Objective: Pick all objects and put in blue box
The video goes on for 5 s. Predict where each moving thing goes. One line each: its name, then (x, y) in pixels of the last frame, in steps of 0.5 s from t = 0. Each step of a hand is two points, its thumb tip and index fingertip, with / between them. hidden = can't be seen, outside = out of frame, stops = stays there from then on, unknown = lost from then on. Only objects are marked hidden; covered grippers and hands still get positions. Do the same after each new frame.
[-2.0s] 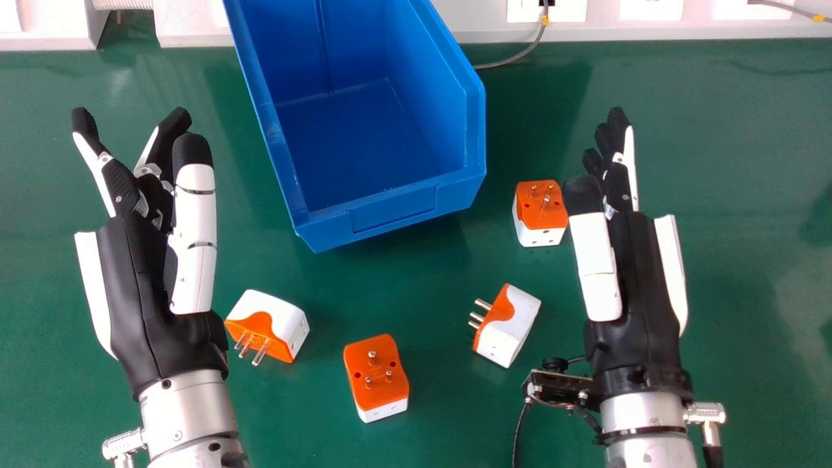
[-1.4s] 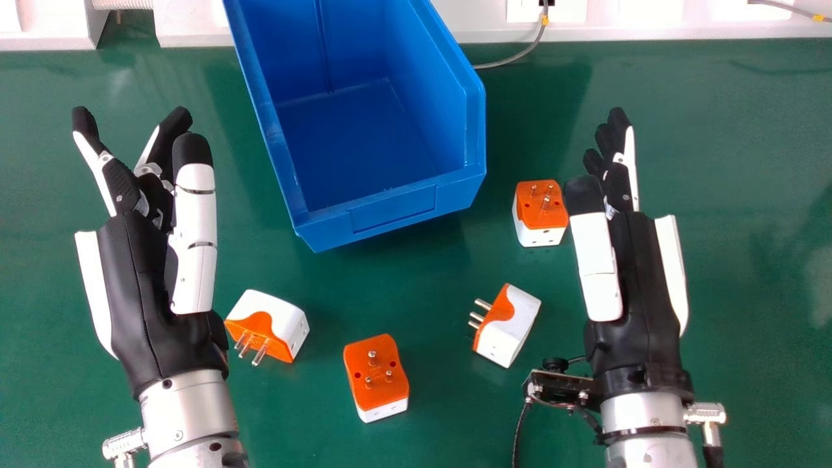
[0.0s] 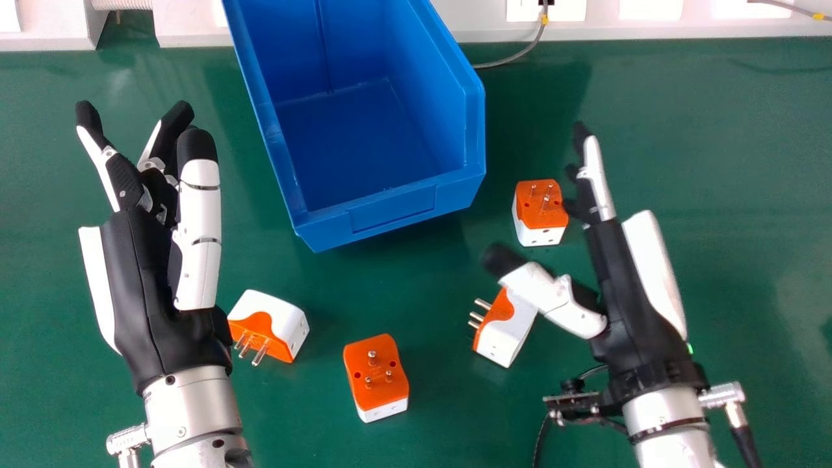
orange and white plug adapter: (504, 325) (504, 325) (504, 325) (502, 315) (499, 305) (486, 282) (435, 202) (383, 122) (392, 118) (396, 111) (381, 94)
left robot hand: (195, 134)/(85, 108) (196, 133)/(86, 107) (196, 131)/(87, 105) (196, 132)/(87, 106) (196, 132)/(86, 106) (196, 132)/(85, 105) (194, 126)/(84, 100) (192, 121)/(82, 94) (194, 117)/(83, 89) stops
right robot hand: (491, 256)/(580, 127) (454, 350)/(525, 187) (456, 393)/(508, 242) (463, 377)/(506, 246) (469, 362)/(503, 249) (465, 335)/(489, 235) (415, 259)/(433, 152) (365, 183)/(377, 68) (377, 174)/(392, 42) (386, 191)/(402, 45) (388, 312)/(389, 164)

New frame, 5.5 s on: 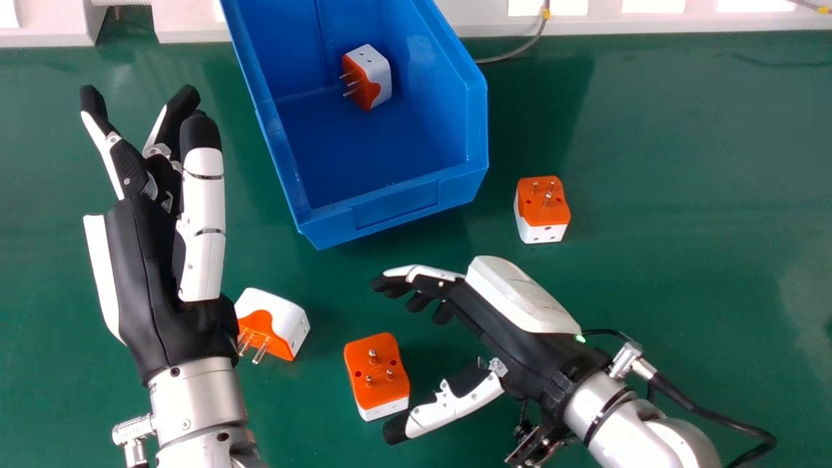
orange and white plug adapter: (376, 377) (376, 377) (370, 369) (364, 366) (359, 365) (350, 374) (338, 388) (368, 313) (408, 216) (413, 166) (396, 147)
right robot hand: (390, 433)/(376, 283) (397, 437)/(383, 295) (383, 407)/(363, 268) (385, 405)/(348, 280) (382, 404)/(340, 300) (373, 413)/(334, 321) (362, 426)/(329, 339) (383, 358)/(368, 264) (412, 268)/(419, 166) (415, 220)/(428, 114) (400, 198)/(410, 94)

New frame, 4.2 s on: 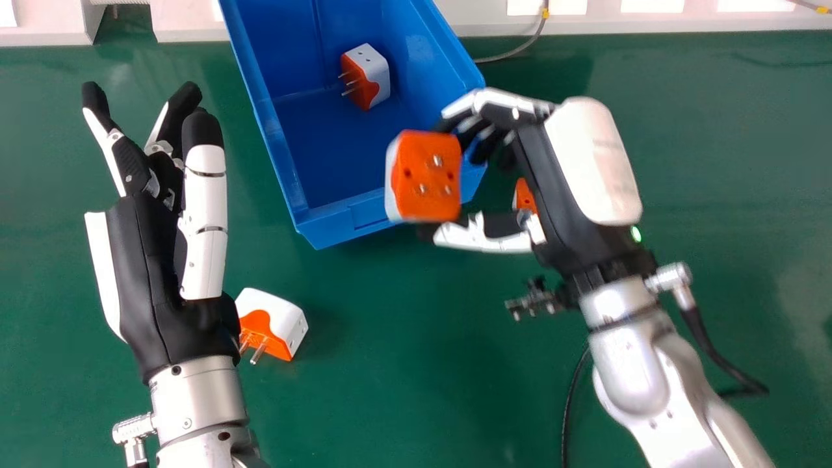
orange and white plug adapter: (424, 177) (406, 158) (389, 140) (362, 121) (329, 101) (303, 86) stops
right robot hand: (424, 233)/(439, 126) (409, 211)/(421, 106) (393, 189)/(403, 86) (388, 178)/(419, 60) (390, 175)/(459, 30) (409, 171)/(526, 7) (478, 181)/(647, 24) (478, 241)/(578, 97) (496, 255)/(551, 127) (509, 265)/(529, 155) (507, 255)/(526, 177)

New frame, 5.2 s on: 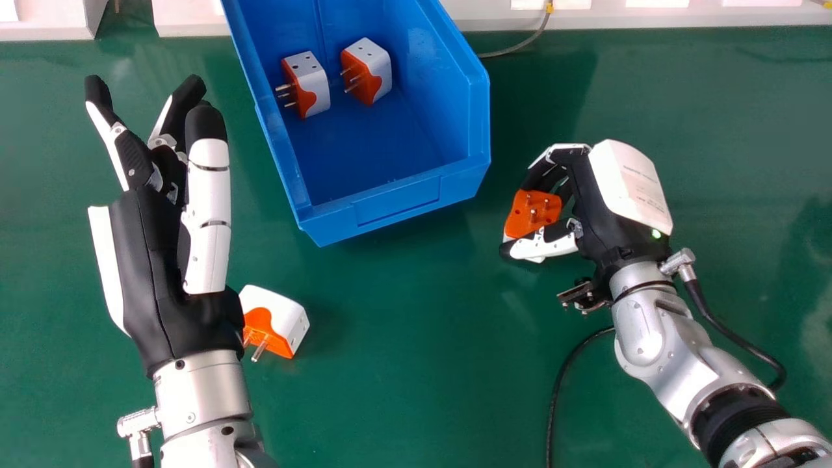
orange and white plug adapter: (533, 218) (504, 161) (475, 104) (428, 89) (387, 115) (375, 106) (339, 100) stops
right robot hand: (506, 251)/(525, 186) (471, 203)/(499, 117) (437, 155)/(473, 48) (394, 143)/(421, 34) (363, 164)/(369, 69) (371, 154)/(382, 37) (380, 149)/(406, 0) (373, 183)/(491, 0) (417, 368)/(465, 182) (374, 432)/(373, 256) (348, 423)/(320, 263)

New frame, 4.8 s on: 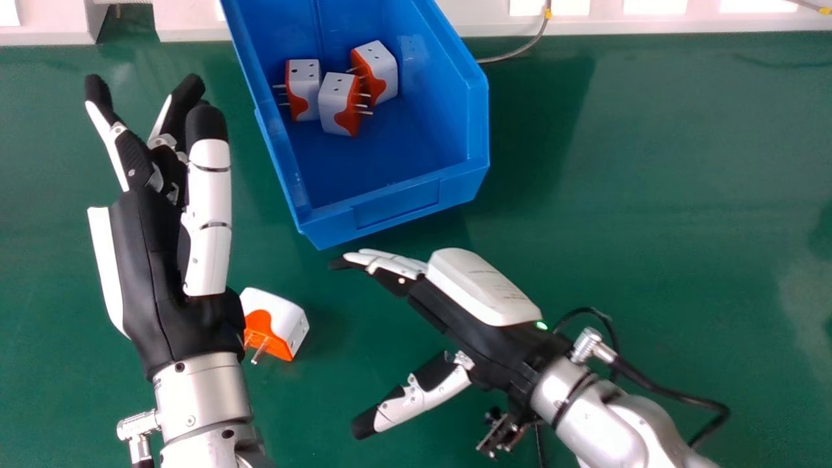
orange and white plug adapter: (268, 324) (268, 324) (268, 325) (267, 327) (267, 329) (269, 338) (268, 346) (257, 328) (313, 231) (369, 135) (395, 104)
left robot hand: (205, 112)/(94, 82) (204, 112)/(91, 81) (202, 112)/(88, 81) (199, 112)/(86, 82) (196, 112)/(83, 83) (130, 114)/(50, 94) (37, 115)/(0, 106) (70, 107)/(0, 91) (82, 108)/(0, 91) (95, 110)/(0, 91) (102, 110)/(0, 90)
right robot hand: (358, 428)/(334, 265) (330, 415)/(292, 259) (313, 408)/(262, 262) (308, 408)/(248, 275) (303, 407)/(234, 288) (293, 405)/(231, 307) (276, 399)/(234, 320) (258, 385)/(225, 296) (302, 286)/(290, 193) (346, 188)/(354, 89) (373, 153)/(381, 56)

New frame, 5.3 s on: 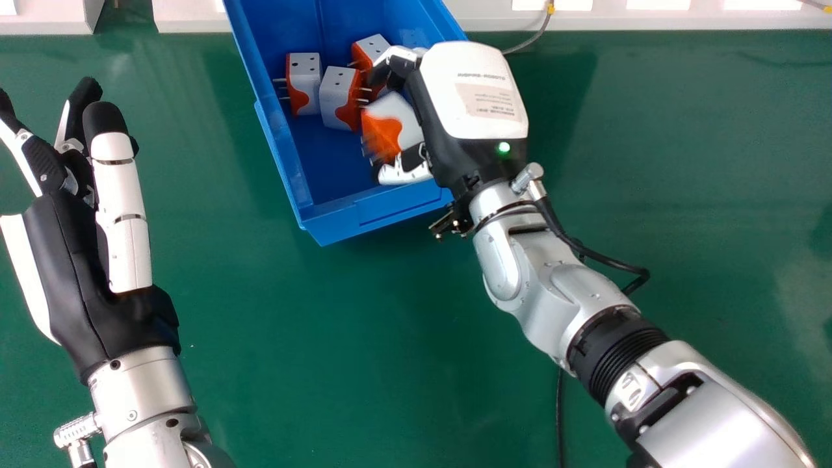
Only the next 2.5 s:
orange and white plug adapter: (303, 83) (294, 87) (295, 94) stops
orange and white plug adapter: (391, 127) (376, 114) (376, 121) stops
left robot hand: (103, 109)/(0, 90) (109, 105)/(0, 86) (130, 114)/(19, 95) (142, 117)/(34, 95) (187, 156)/(88, 131) (232, 195)/(143, 167)
right robot hand: (378, 174)/(373, 81) (338, 149)/(413, 0) (428, 172)/(578, 16) (618, 179)/(659, 127) (618, 194)/(657, 139) (618, 209)/(655, 150)

